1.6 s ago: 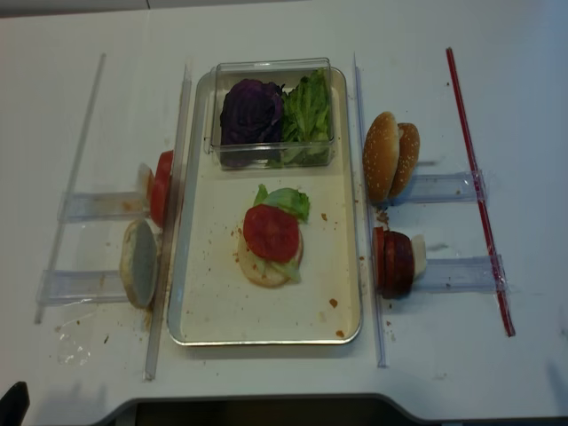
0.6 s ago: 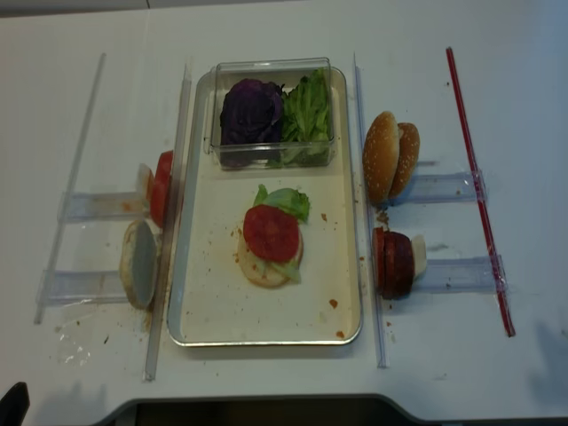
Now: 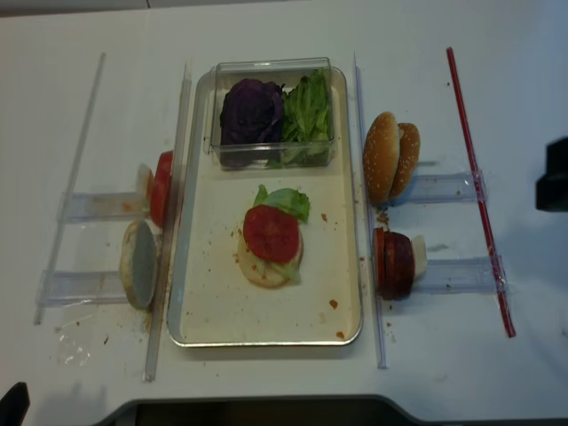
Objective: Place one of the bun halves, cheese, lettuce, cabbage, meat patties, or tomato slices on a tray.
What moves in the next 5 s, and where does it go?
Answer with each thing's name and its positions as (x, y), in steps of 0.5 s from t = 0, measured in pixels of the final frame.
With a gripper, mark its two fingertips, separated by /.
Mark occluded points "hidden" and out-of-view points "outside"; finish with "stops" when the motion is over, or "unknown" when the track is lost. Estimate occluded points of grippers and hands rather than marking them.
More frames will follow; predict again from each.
right gripper: outside outside outside (361, 247)/(413, 251) (351, 248)/(403, 252) (341, 250)/(393, 253) (341, 252)/(387, 256) (356, 258)/(386, 260) (371, 264)/(385, 265) (374, 264)/(385, 265) (375, 260)/(385, 261)

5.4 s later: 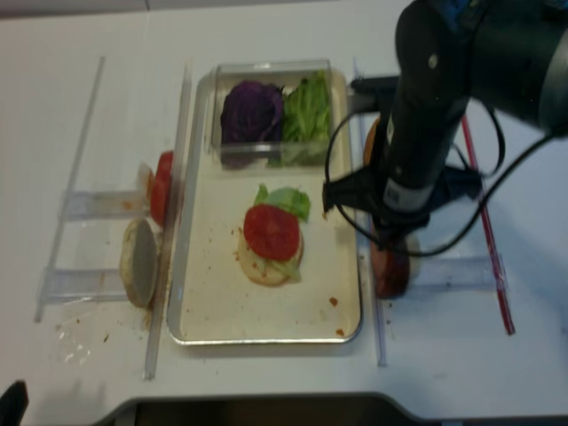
round pink meat slice: (378, 243) (367, 212) (336, 213) (273, 213) (248, 213) (255, 222) (257, 228) (265, 229) stops
right gripper: (375, 248)/(384, 249) (364, 217)/(373, 218) (334, 218)/(343, 219) (275, 219)/(282, 222) (250, 217)/(257, 220) (257, 226)/(264, 228) (262, 233)/(269, 236) (271, 235)/(278, 238) (270, 236)/(279, 240) (264, 241)/(298, 240) (284, 216)/(325, 210)

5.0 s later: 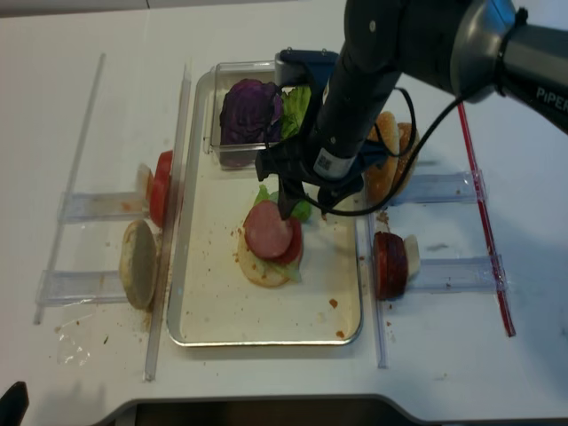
right gripper: (283, 218)/(323, 213) (295, 190)/(338, 183) (296, 171)/(340, 165) (313, 158)/(357, 151) (375, 103)/(422, 99) (469, 105)/(518, 105) (498, 173)/(550, 168) outside outside outside outside

